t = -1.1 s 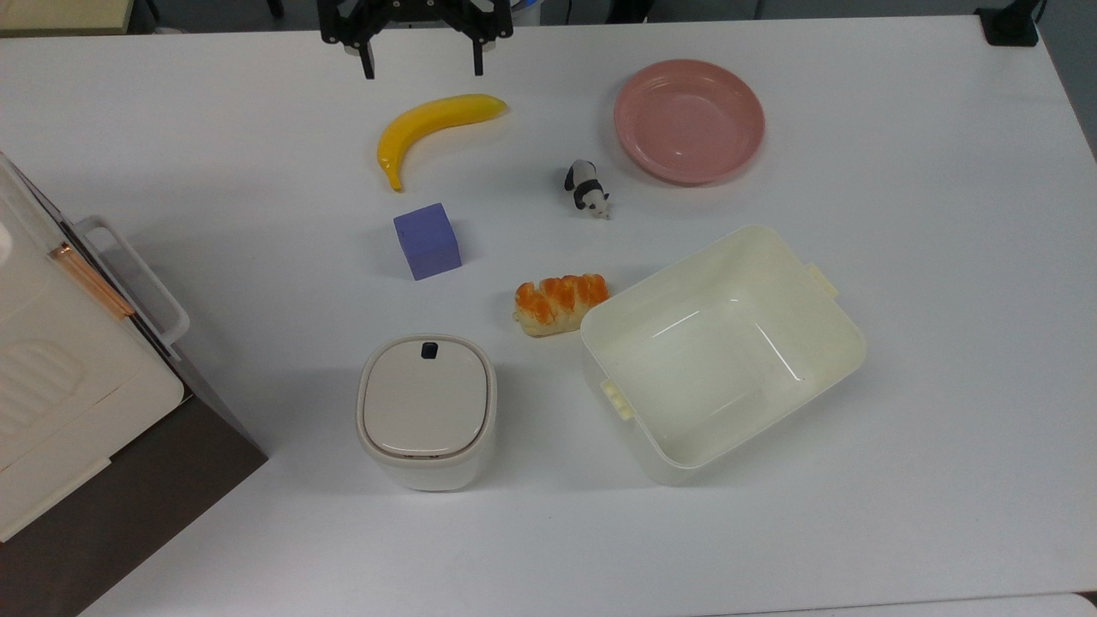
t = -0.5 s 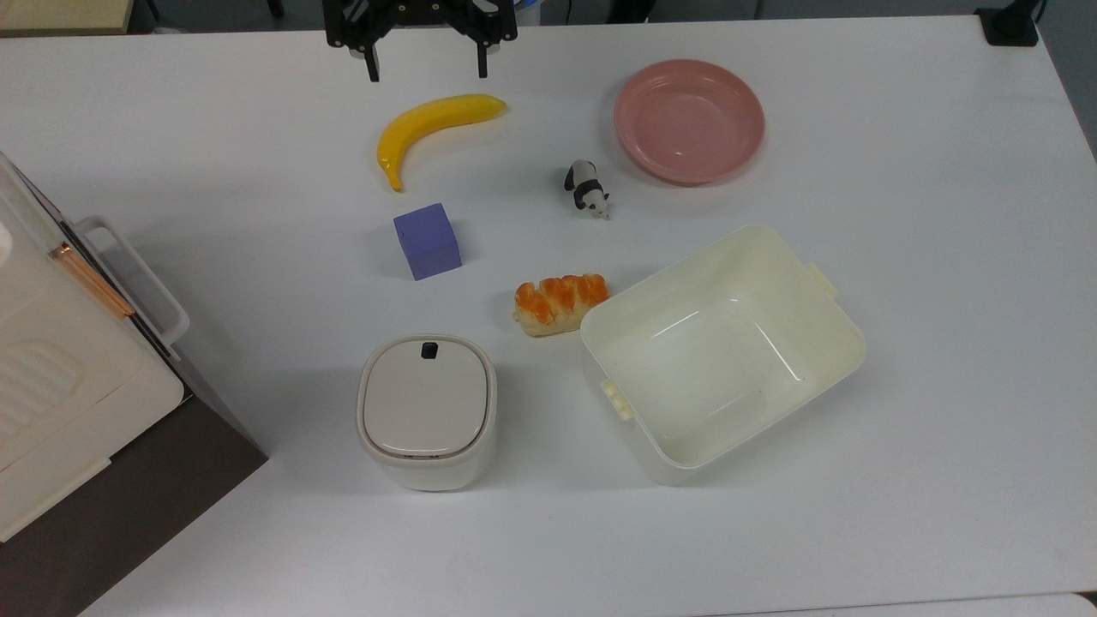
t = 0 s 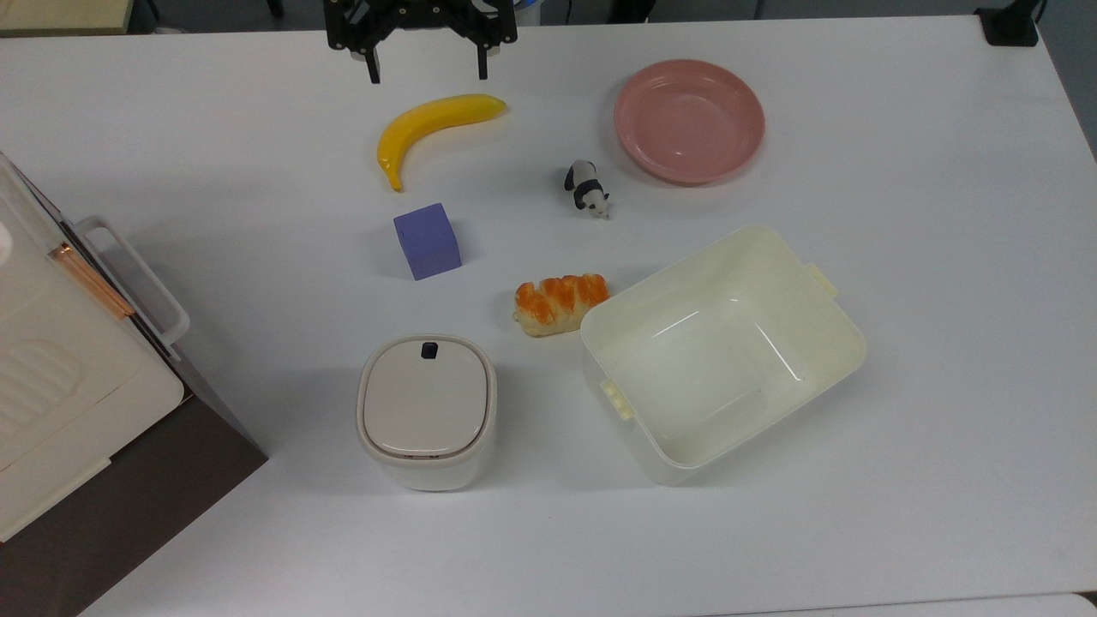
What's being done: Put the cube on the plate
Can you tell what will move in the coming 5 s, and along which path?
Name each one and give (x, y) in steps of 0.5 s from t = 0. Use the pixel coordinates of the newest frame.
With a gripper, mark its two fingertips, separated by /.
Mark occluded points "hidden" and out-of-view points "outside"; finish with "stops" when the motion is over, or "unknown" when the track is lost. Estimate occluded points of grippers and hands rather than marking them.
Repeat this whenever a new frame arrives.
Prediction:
purple cube: (427, 242) (427, 242) (427, 242) (427, 242) (429, 242) (459, 251) (548, 206) (638, 167) (688, 120) (689, 109) (689, 106)
gripper: (380, 75)/(476, 71) (375, 90)/(467, 80) (357, 148)/(441, 131) (371, 200)/(446, 183) (389, 233)/(456, 216) (436, 252)/(477, 238) (513, 207)/(552, 187) (624, 174)/(658, 150) (682, 120)/(709, 96) (682, 110)/(725, 72) (640, 124)/(700, 92)

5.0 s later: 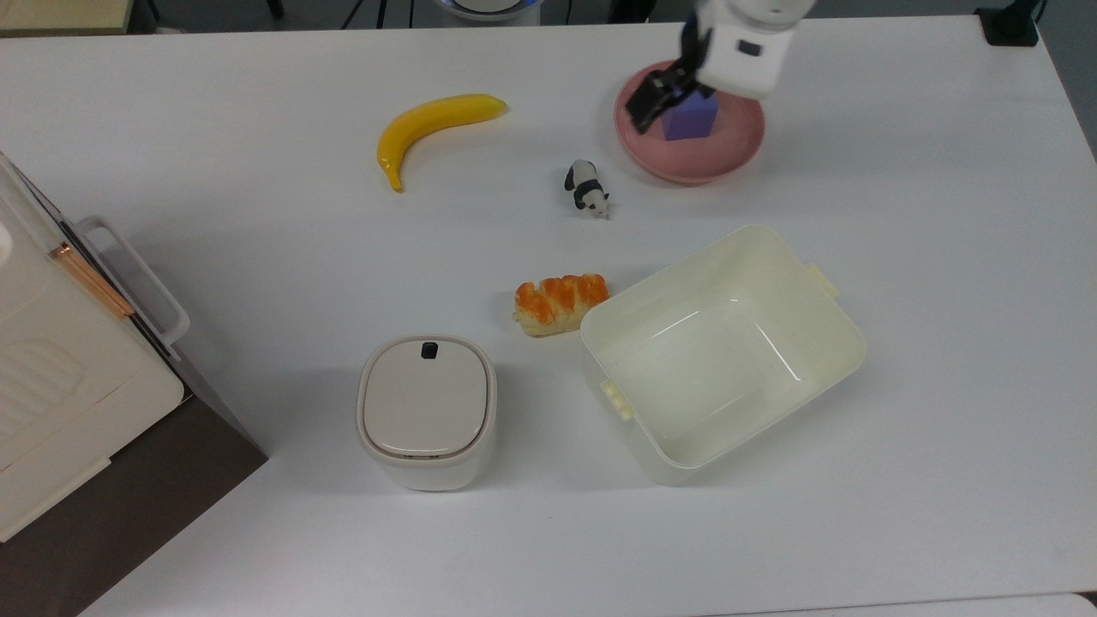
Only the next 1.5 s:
gripper: (645, 122)/(703, 90) (510, 138)/(594, 121) (422, 103)/(517, 103) (371, 49)/(468, 56)

